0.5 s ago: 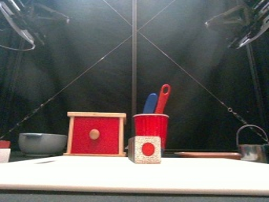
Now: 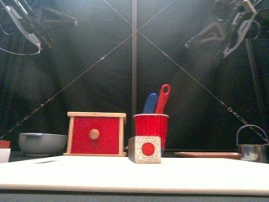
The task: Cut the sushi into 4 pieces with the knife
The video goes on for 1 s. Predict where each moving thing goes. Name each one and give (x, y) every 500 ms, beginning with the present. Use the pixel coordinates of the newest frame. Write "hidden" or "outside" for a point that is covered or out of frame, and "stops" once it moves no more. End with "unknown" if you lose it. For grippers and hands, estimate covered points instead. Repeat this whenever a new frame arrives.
robot's left gripper: (60, 22) (63, 28) (63, 30)
robot's right gripper: (194, 44) (167, 58) (163, 82)

